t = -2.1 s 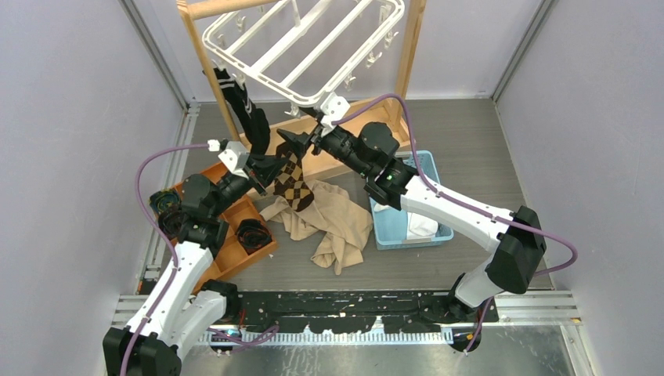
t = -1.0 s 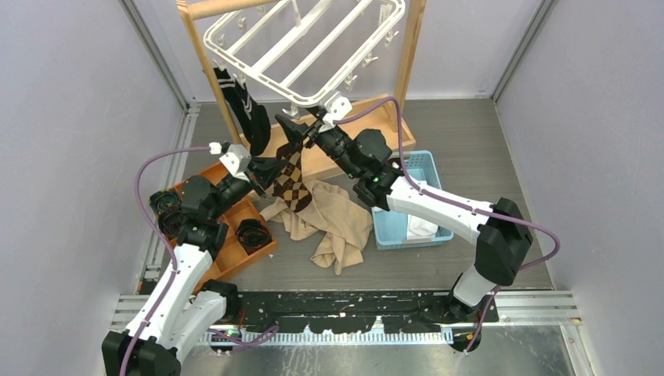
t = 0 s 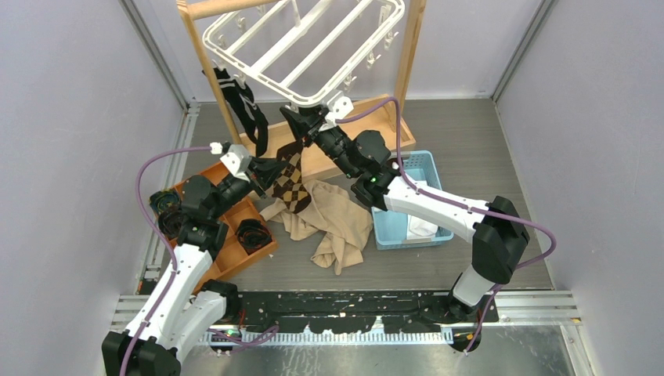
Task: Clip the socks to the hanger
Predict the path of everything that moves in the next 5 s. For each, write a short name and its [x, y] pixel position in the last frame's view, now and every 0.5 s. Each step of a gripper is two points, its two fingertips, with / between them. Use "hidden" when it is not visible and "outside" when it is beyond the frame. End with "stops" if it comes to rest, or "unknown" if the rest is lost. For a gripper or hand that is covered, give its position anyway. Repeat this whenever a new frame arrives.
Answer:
brown argyle sock: [290, 180] [290, 180] [290, 180] [290, 180] [291, 176] [292, 171] [293, 167] [295, 175] [296, 159] stops
robot's left gripper: [287, 159]/[287, 160] [287, 159]/[287, 160] [287, 159]/[287, 160] [287, 159]/[287, 160] [287, 157]/[287, 158] [285, 152]/[286, 153] [281, 145]/[282, 145] [288, 151]/[289, 152] [289, 136]/[289, 137] [288, 134]/[288, 134] [287, 130]/[287, 131]
robot's right gripper: [281, 108]/[289, 102] [278, 110]/[292, 99] [277, 109]/[294, 96] [282, 104]/[290, 98] [283, 97]/[290, 92] [283, 92]/[291, 90] [287, 93]/[294, 91] [286, 93]/[293, 91] stops

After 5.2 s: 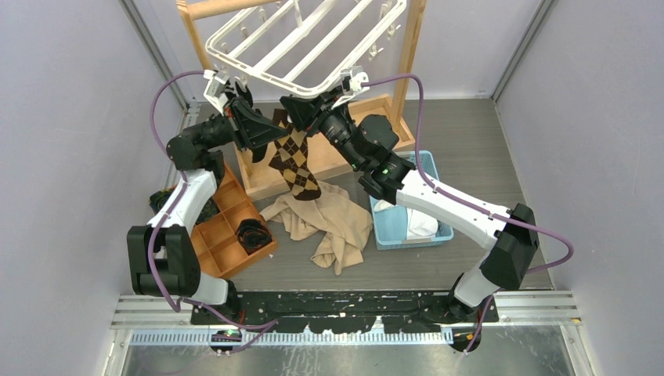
brown argyle sock: [294, 157] [294, 156] [296, 150] [300, 150] [311, 151] stops
robot's left gripper: [287, 129]/[287, 130] [287, 128]/[287, 128] [284, 122]/[283, 126] [266, 128]/[271, 134] [266, 121]/[272, 124] [262, 111]/[266, 112] [266, 131]/[272, 125] [265, 129]/[272, 124] [265, 129]/[272, 124] [265, 127]/[272, 123] [265, 122]/[271, 118]
robot's right gripper: [283, 98]/[290, 95] [276, 104]/[296, 96] [291, 109]/[318, 95] [316, 146]/[342, 127] [379, 148]/[411, 142] [397, 161]/[424, 167] [391, 174]/[411, 177] [389, 169]/[404, 170] [398, 171]/[400, 171] [410, 198]/[413, 198] [395, 192]/[416, 192]

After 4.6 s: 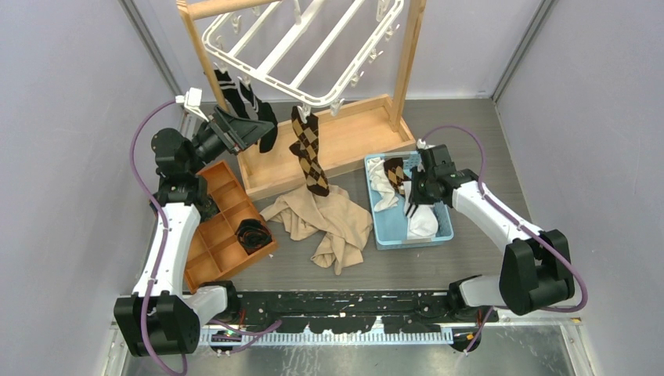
brown argyle sock: [394, 172] [394, 172] [395, 174] [396, 176] [396, 177] [400, 171] [394, 171] [388, 168] [359, 186] [334, 202] [335, 197]
robot's left gripper: [265, 127]/[272, 123] [265, 122]/[271, 118] [266, 122]/[270, 118] [266, 124]/[270, 119] [266, 123]/[270, 119] [267, 124]/[268, 117] [301, 138]/[297, 151] [316, 163]/[309, 193] [340, 172]/[345, 203] [330, 169]/[341, 187] [333, 175]/[338, 182]
robot's right gripper: [411, 201]/[413, 201] [394, 189]/[415, 189] [388, 178]/[399, 178] [389, 172]/[399, 172] [393, 176]/[394, 176] [398, 161]/[399, 161] [397, 152]/[398, 152] [393, 146]/[394, 146] [365, 159]/[365, 159] [337, 182]/[337, 182] [331, 183]/[331, 182]

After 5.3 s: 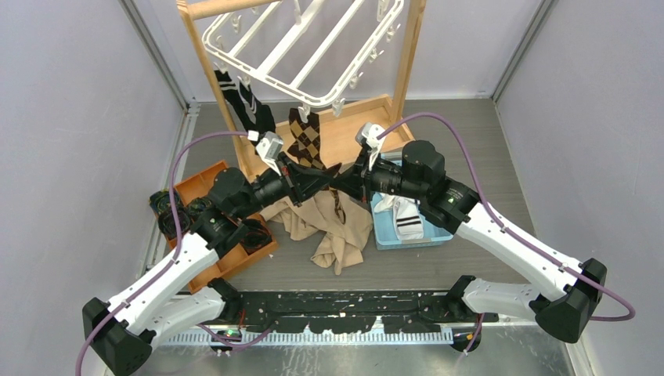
brown argyle sock: [336, 193] [329, 214] [330, 230] [325, 224] [324, 225] [326, 222] [326, 219] [321, 212] [319, 208] stops
robot's left gripper: [332, 175]/[332, 176] [323, 192]/[324, 193] [328, 212]/[328, 213] [324, 205]/[325, 206] [324, 202]/[324, 203] [321, 201]/[322, 202] [323, 202]/[323, 203] [305, 190]/[311, 222] [300, 176]/[310, 202] [307, 179]/[307, 181] [308, 183]/[308, 185]
robot's right gripper: [331, 182]/[332, 181] [333, 200]/[341, 170] [330, 206]/[331, 184] [327, 212]/[326, 191] [325, 214]/[324, 195] [326, 208]/[325, 197] [324, 202]/[324, 202] [322, 195]/[322, 194] [320, 189]/[320, 188] [318, 188]/[318, 188] [317, 187]/[321, 176]

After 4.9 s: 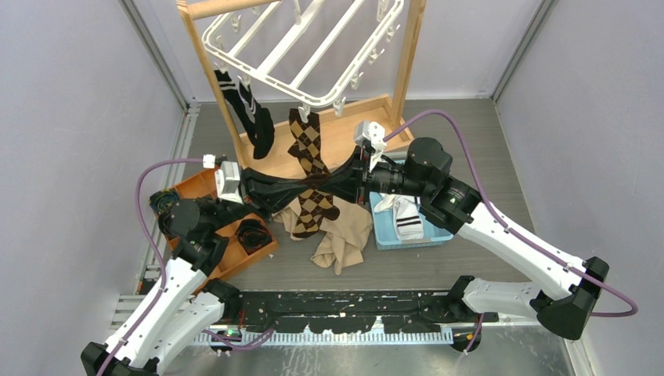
brown argyle sock: [314, 208] [312, 210] [311, 208] [315, 202] [318, 194] [324, 191] [332, 187] [359, 173] [364, 174] [369, 174] [370, 175]
robot's left gripper: [307, 182]/[307, 183] [305, 183]/[306, 185] [306, 180]/[307, 181] [310, 171]/[311, 172] [312, 167]/[313, 168] [312, 157]/[313, 158] [306, 148]/[312, 159] [303, 135]/[320, 160] [321, 126]/[345, 151] [323, 108]/[349, 127] [328, 99]/[352, 113]
robot's right gripper: [318, 185]/[319, 182] [341, 165]/[357, 143] [345, 146]/[364, 126] [340, 180]/[351, 154] [327, 180]/[336, 155] [324, 169]/[326, 157] [327, 160]/[328, 160] [363, 148]/[363, 147] [368, 148]/[368, 148] [371, 151]/[371, 151] [373, 151]/[373, 151]

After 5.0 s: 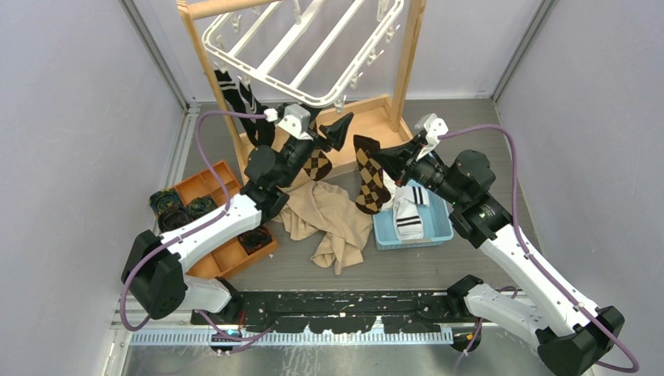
robot's left gripper: [328, 98]/[352, 112] [332, 92]/[353, 103] [332, 90]/[352, 100] [333, 97]/[351, 106] [332, 93]/[347, 100] [332, 90]/[349, 96] [328, 88]/[348, 94] [328, 86]/[348, 92] [327, 82]/[344, 87] [330, 82]/[340, 85] [331, 83]/[339, 85]

